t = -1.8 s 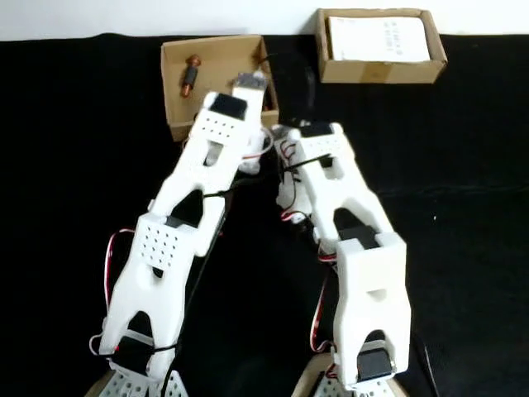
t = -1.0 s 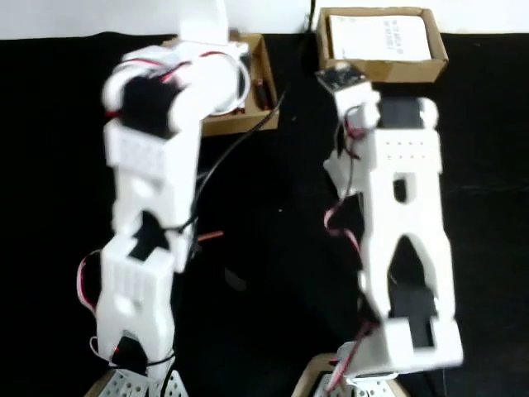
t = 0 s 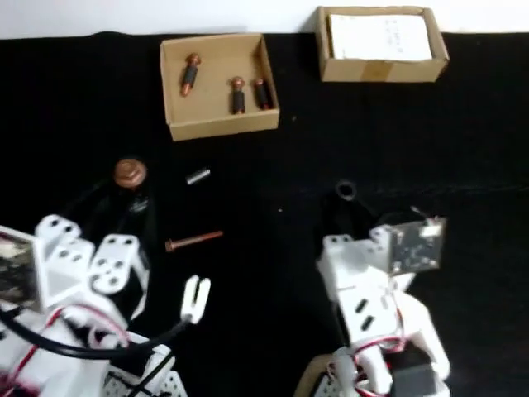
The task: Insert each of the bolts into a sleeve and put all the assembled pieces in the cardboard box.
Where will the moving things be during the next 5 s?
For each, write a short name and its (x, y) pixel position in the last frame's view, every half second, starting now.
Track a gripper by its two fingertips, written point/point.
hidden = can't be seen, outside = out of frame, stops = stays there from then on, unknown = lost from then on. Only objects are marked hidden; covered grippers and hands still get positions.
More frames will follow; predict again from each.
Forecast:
copper bolt: (132, 185) (215, 174) (266, 172) (269, 181) (266, 183) (263, 181) (265, 194) (262, 203) (269, 199) (256, 119) (246, 57)
black sleeve: (345, 196) (297, 207) (268, 214) (268, 214) (268, 214) (268, 214) (267, 215) (268, 213) (269, 207) (257, 126) (246, 61)
left gripper: (121, 181)/(142, 182) (204, 170)/(224, 173) (256, 166)/(274, 171) (260, 175)/(276, 180) (257, 176)/(273, 182) (254, 174)/(270, 179) (251, 179)/(273, 191) (200, 176)/(241, 198) (114, 165)/(178, 192) (98, 202)/(139, 213) (86, 232)/(107, 230)
right gripper: (333, 201)/(355, 197) (288, 213)/(306, 206) (260, 221)/(277, 212) (260, 221)/(277, 212) (260, 221)/(277, 212) (260, 221)/(277, 212) (260, 221)/(277, 212) (260, 218)/(277, 209) (263, 212)/(279, 203) (250, 129)/(266, 124) (236, 70)/(252, 65)

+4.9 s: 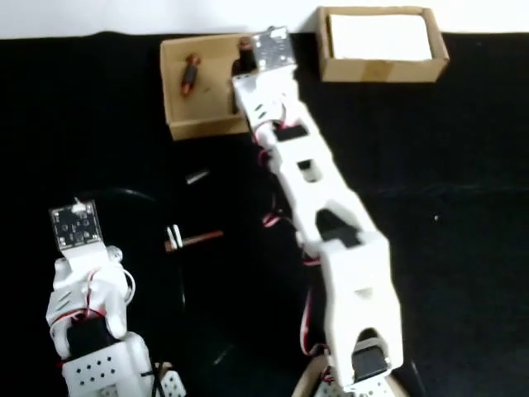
copper bolt: (246, 55) (247, 64) (249, 73) (249, 73) (249, 73) (249, 73) (249, 73) (249, 73) hidden (249, 73) (249, 73)
black sleeve: (246, 61) hidden hidden (246, 90) (246, 90) (246, 90) (246, 90) (246, 90) hidden (246, 90) (246, 90)
black sleeve: (198, 175) (198, 175) (198, 175) hidden hidden hidden hidden hidden (216, 163) hidden hidden
copper bolt with black sleeve: (238, 96) (218, 100) (198, 103) hidden hidden (195, 104) stops
right gripper: (239, 64)/(255, 60) (224, 93)/(244, 86) (210, 122)/(233, 113) (190, 180)/(213, 169) (187, 187)/(209, 174) (176, 198)/(198, 182) (188, 194)/(208, 179) (211, 188)/(231, 176) (222, 163)/(248, 156) (202, 168)/(230, 167) (205, 175)/(228, 173)

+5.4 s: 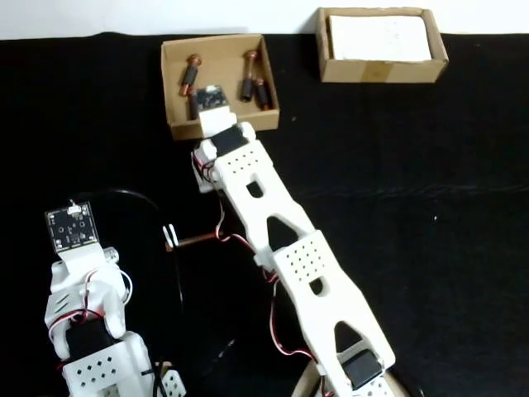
left gripper: (83, 235)/(103, 233) (83, 235)/(103, 233) (83, 235)/(103, 233) (85, 241)/(106, 240) (90, 220)/(115, 219) (152, 186)/(182, 188) (186, 207)/(203, 229) (181, 223)/(196, 244) (180, 227)/(194, 248) (182, 231)/(191, 249) (185, 229)/(194, 242)
right gripper: (211, 186)/(225, 181) (228, 195)/(241, 189) (245, 205)/(257, 198) (257, 208)/(269, 200) (304, 223)/(314, 214) (321, 232)/(335, 231) (329, 241)/(343, 242) stops

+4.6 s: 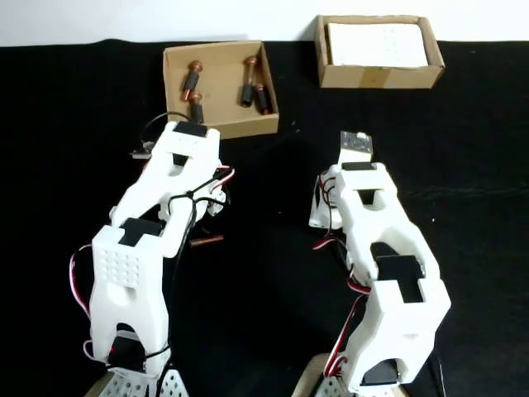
copper bolt: (194, 243) (196, 234) (198, 226) (200, 217) (201, 214) (201, 214) (202, 213) hidden hidden (161, 159) (178, 155)
black sleeve: hidden hidden hidden hidden hidden hidden hidden hidden (306, 202) (298, 209) (287, 215)
left gripper: (182, 232)/(191, 249) (185, 228)/(195, 241) (188, 223)/(200, 232) (192, 218)/(204, 224) (192, 216)/(204, 222) (192, 216)/(204, 222) (189, 202)/(202, 207) (166, 158)/(182, 163) (143, 128)/(162, 133) (148, 140)/(170, 149) (164, 140)/(187, 150)
right gripper: (329, 241)/(343, 242) (329, 241)/(343, 242) (329, 241)/(343, 242) (329, 241)/(343, 242) (329, 241)/(343, 242) (329, 241)/(343, 242) (329, 240)/(343, 241) (318, 223)/(334, 223) (298, 205)/(317, 201) (290, 214)/(308, 209) (279, 220)/(297, 213)

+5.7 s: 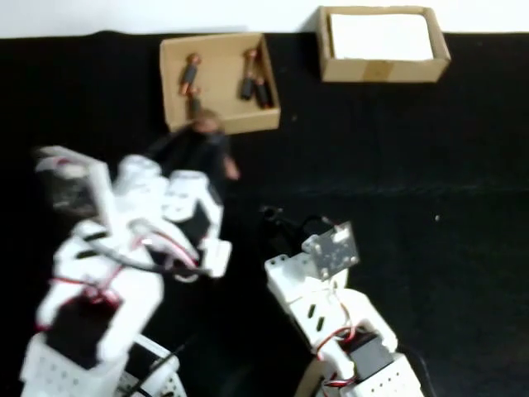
copper bolt: (249, 73) (249, 73) (249, 73) (249, 73) (249, 73) (249, 73) hidden hidden hidden (233, 71) (233, 71)
black sleeve: (246, 90) (246, 90) (246, 90) (246, 90) (246, 90) (246, 90) hidden hidden hidden (224, 86) (224, 86)
copper bolt: (218, 146) (251, 157) (269, 169) (269, 191) (269, 185) (268, 120) hidden hidden hidden (238, 97) (238, 97)
black sleeve: (269, 219) (269, 217) (269, 217) (269, 217) (269, 191) (268, 124) (254, 89) hidden hidden (238, 95) (238, 95)
left gripper: (198, 128)/(220, 138) (237, 144)/(257, 151) (260, 159)/(278, 165) (246, 180)/(278, 197) (195, 204)/(243, 230) (117, 218)/(153, 226) (76, 215)/(105, 215) (74, 224)/(102, 222) (103, 233)/(127, 233) (138, 234)/(158, 237) (147, 244)/(164, 248)
right gripper: (261, 225)/(279, 217) (261, 223)/(279, 214) (262, 223)/(279, 213) (262, 222)/(279, 213) (261, 195)/(279, 186) (259, 127)/(277, 121) (247, 90)/(263, 84) (228, 69)/(252, 63) (243, 66)/(273, 60) (292, 74)/(322, 72) (390, 74)/(422, 78)

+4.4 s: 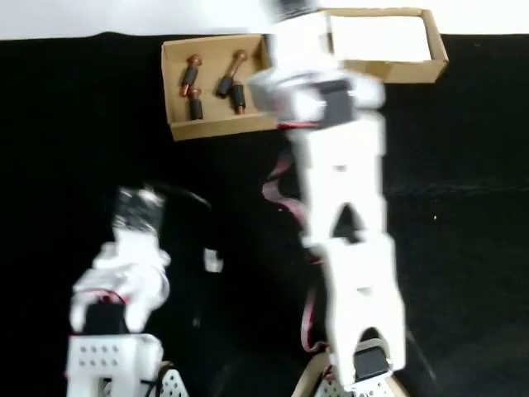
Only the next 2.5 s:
left gripper: (136, 232)/(156, 235) (145, 242)/(163, 246) (149, 257)/(166, 261) stops
right gripper: (273, 74)/(303, 70) (371, 74)/(402, 76) (356, 184)/(385, 182) (350, 230)/(376, 228) (355, 254)/(377, 252) (357, 269)/(377, 267)

